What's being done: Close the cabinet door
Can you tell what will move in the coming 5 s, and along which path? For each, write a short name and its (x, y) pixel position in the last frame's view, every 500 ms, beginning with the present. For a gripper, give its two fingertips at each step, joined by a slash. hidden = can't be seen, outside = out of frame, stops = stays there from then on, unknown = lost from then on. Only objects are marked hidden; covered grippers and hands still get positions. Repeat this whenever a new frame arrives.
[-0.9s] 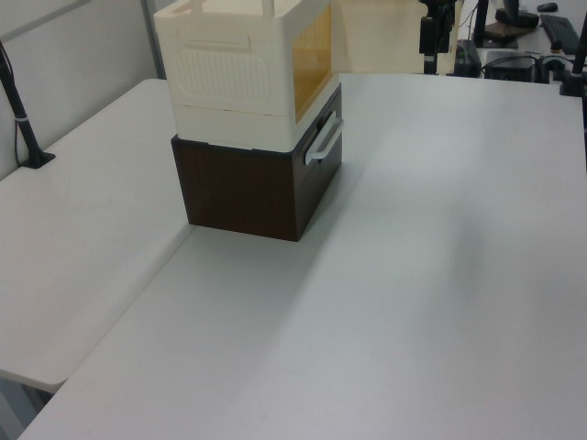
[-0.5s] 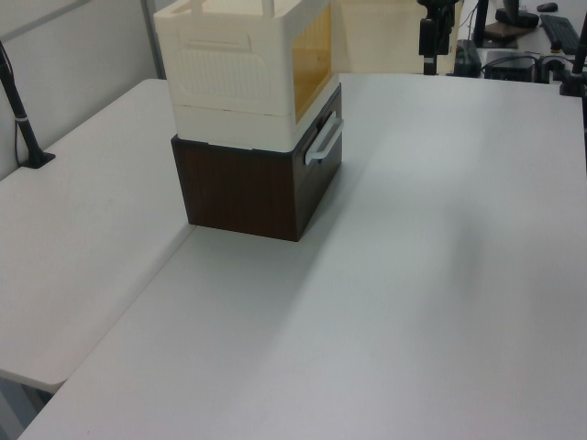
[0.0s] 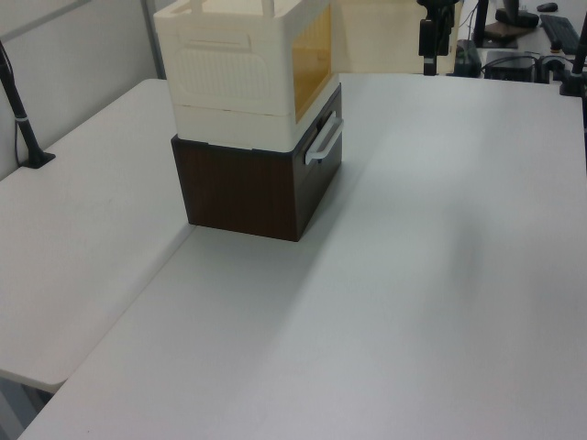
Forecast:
cream cabinet door with orange handle: (397, 36) (397, 36) (397, 36) (397, 36) (397, 36) (396, 37) (390, 46) (341, 56) (316, 58) stops
gripper: (443, 54)/(431, 73) (438, 68)/(435, 72) (436, 69)/(436, 69) (437, 25)/(437, 25) outside outside (425, 3)/(425, 3) (403, 21)/(402, 21) (367, 41)/(367, 41) (328, 34)/(328, 34) (317, 29)/(317, 29)

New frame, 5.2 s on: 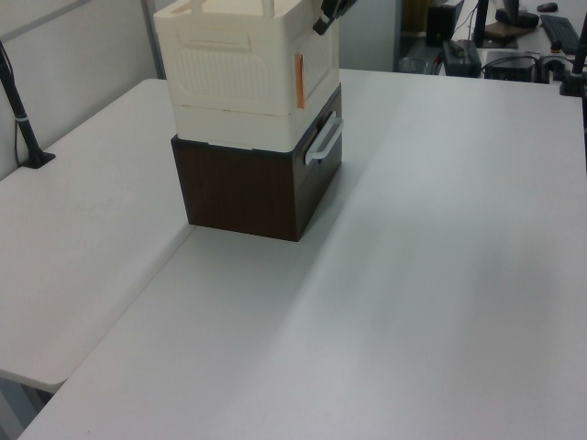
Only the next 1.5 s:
gripper: (317, 30)/(317, 30) (334, 58)/(334, 58) (399, 76)/(399, 76) (435, 75)/(433, 80)

